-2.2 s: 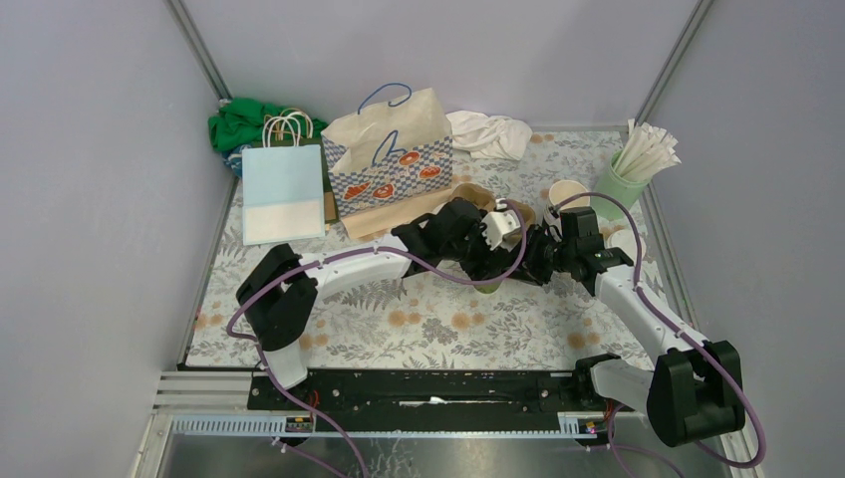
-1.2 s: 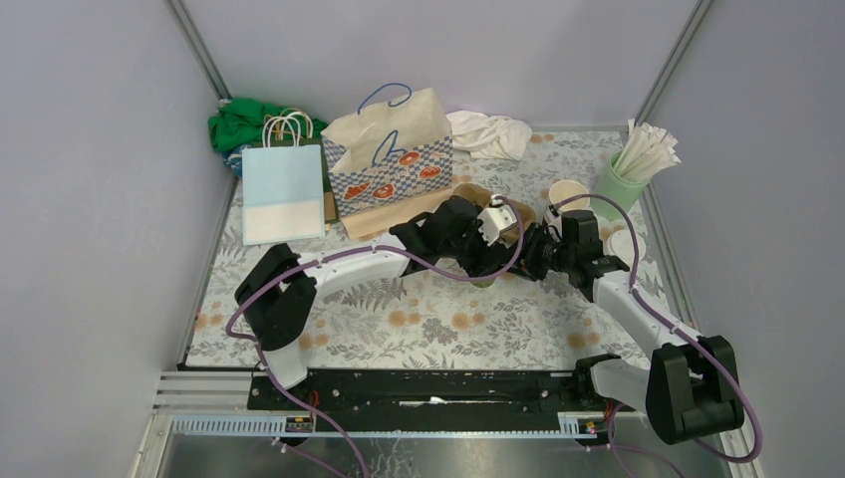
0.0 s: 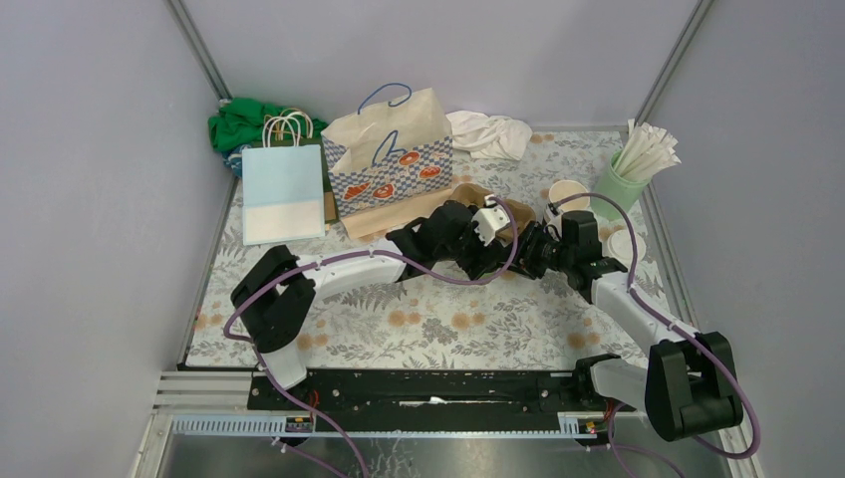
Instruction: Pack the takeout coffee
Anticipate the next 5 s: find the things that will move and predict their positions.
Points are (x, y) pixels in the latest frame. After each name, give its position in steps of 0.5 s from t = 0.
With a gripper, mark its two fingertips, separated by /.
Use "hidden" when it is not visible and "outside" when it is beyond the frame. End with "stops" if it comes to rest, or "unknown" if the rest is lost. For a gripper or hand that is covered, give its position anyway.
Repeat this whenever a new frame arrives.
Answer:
robot's right gripper: (492, 258)/(500, 264) (490, 257)/(496, 262) (497, 256)/(512, 266) (503, 251)/(514, 257) (507, 252)/(512, 255) (507, 247)/(511, 249) stops

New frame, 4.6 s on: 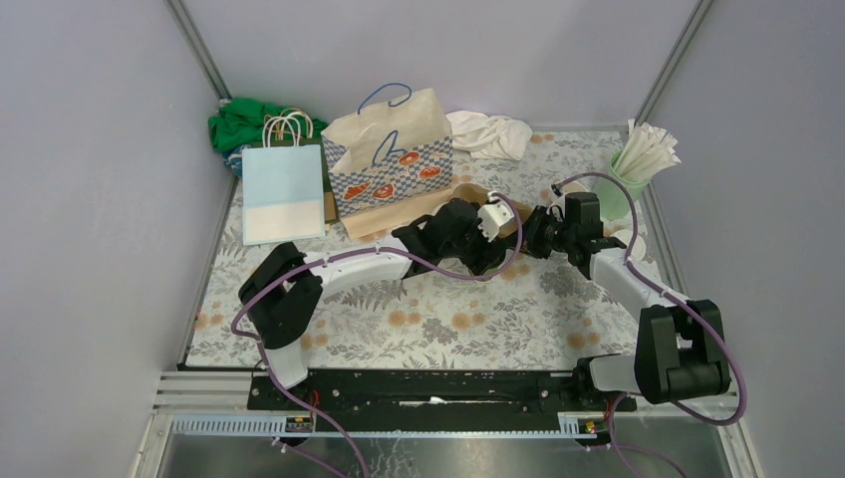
robot's left gripper: (480, 241)/(497, 264) (481, 241)/(497, 264) (488, 249)/(502, 273) (482, 251)/(500, 279) (479, 250)/(499, 280) (479, 243)/(502, 271) (446, 229)/(457, 235) (448, 250)/(455, 252) (456, 255)/(461, 256) stops
robot's right gripper: (503, 246)/(505, 247) (505, 245)/(508, 247) (514, 255)/(518, 257) (518, 262)/(521, 264) (519, 260)/(523, 262) (513, 259)/(520, 263) (505, 261)/(511, 264) (500, 268)/(505, 270) stops

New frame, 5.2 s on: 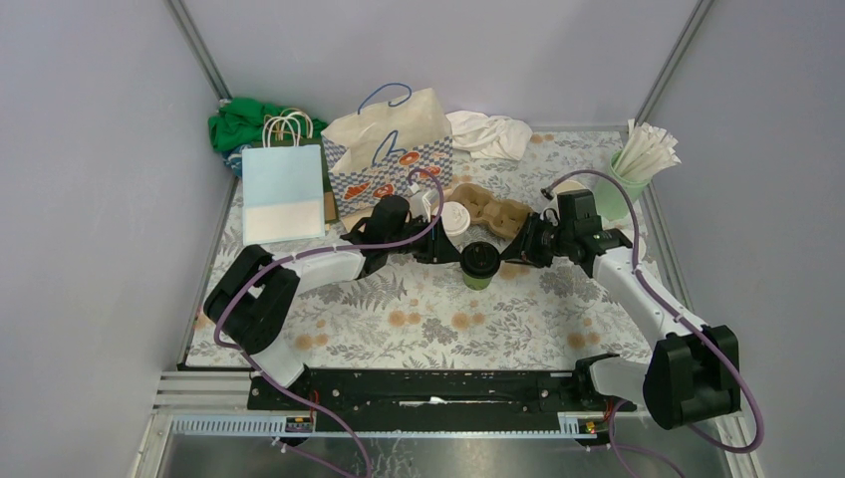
robot's right gripper: (500, 256)/(505, 258) (500, 256)/(504, 258) (498, 255)/(500, 256) (496, 255)/(497, 256) (496, 254)/(497, 255) (500, 255)/(503, 256) (502, 257)/(506, 259) (502, 242)/(508, 245) (495, 236)/(506, 241) (489, 231)/(503, 235) (486, 239)/(500, 243)

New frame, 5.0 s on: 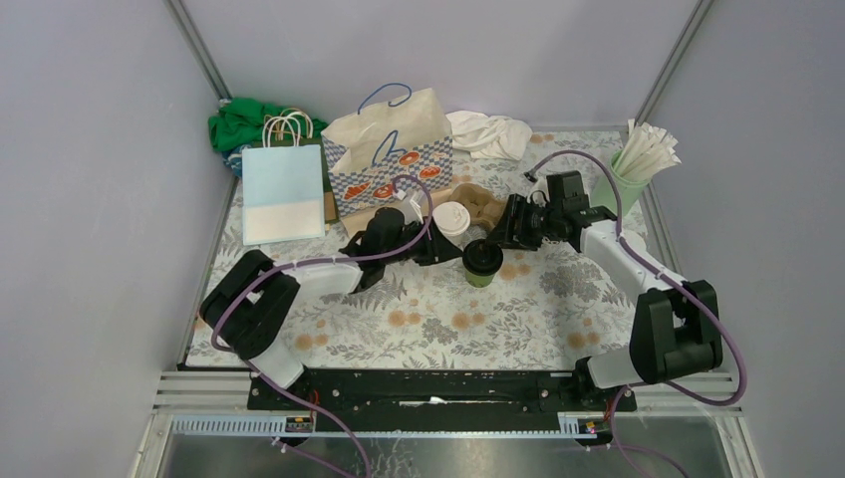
robot's right gripper: (486, 240)/(500, 245) (490, 252)/(504, 257) (495, 267)/(509, 273) (501, 247)/(509, 250) (502, 242)/(507, 243) (499, 248)/(504, 249) (504, 262)/(510, 264) (507, 262)/(514, 264) (506, 265)/(514, 268) (497, 278)/(505, 282) (496, 279)/(502, 283)

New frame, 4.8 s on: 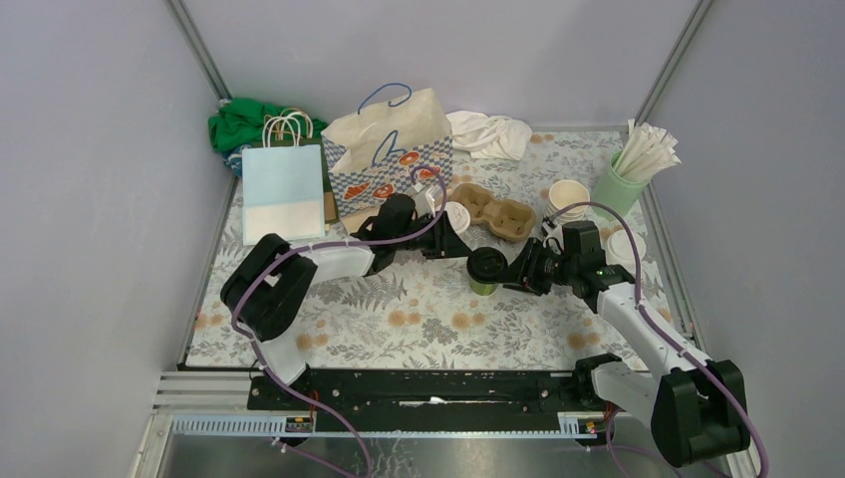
robot's left gripper: (467, 252)/(472, 252) (469, 250)/(473, 250) (470, 249)/(474, 249) (470, 248)/(474, 248) (471, 247)/(474, 247) (471, 246)/(474, 246) (471, 245)/(474, 245) (471, 245)/(475, 245) (469, 245)/(474, 246) (455, 227)/(466, 230) (360, 174)/(401, 179)
robot's right gripper: (496, 279)/(503, 283) (496, 279)/(501, 283) (493, 279)/(498, 283) (490, 281)/(494, 284) (489, 282)/(492, 285) (488, 282)/(491, 285) (488, 281)/(490, 285) (490, 277)/(494, 281) (498, 274)/(507, 281) (510, 252)/(525, 259) (503, 243)/(517, 243)

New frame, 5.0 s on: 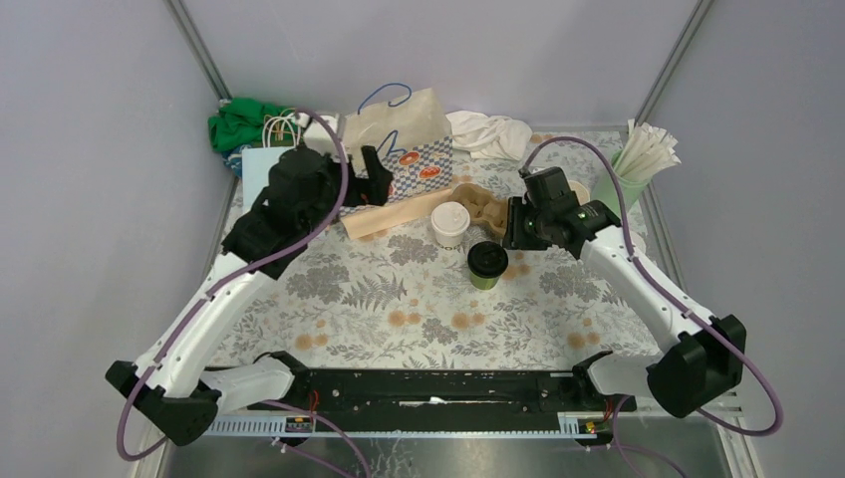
green coffee cup with black lid: (487, 265) (487, 265) (487, 264) (484, 257) (493, 226) (499, 189) (479, 175) (462, 172) (435, 145) (442, 169) (462, 213)
checkered paper bag with blue handles: (389, 162) (389, 162) (389, 162) (389, 162) (389, 162) (389, 162) (355, 172) (341, 184) stops
robot's left gripper: (350, 171)/(392, 174) (310, 162)/(349, 156) (308, 161)/(342, 155) (311, 159)/(344, 154) (320, 150)/(352, 147) (331, 156)/(345, 156) (300, 156)/(300, 156) (282, 159)/(292, 160) (264, 146)/(294, 142) (298, 162)/(324, 153) (323, 167)/(353, 164)
robot's right gripper: (504, 243)/(516, 243) (497, 248)/(506, 247) (499, 248)/(506, 247) (501, 244)/(501, 244) (513, 219)/(513, 219) (528, 182)/(528, 182) (507, 162)/(507, 162) (493, 166)/(493, 166) (464, 130)/(464, 130) (442, 117)/(442, 117) (513, 246)/(513, 246)

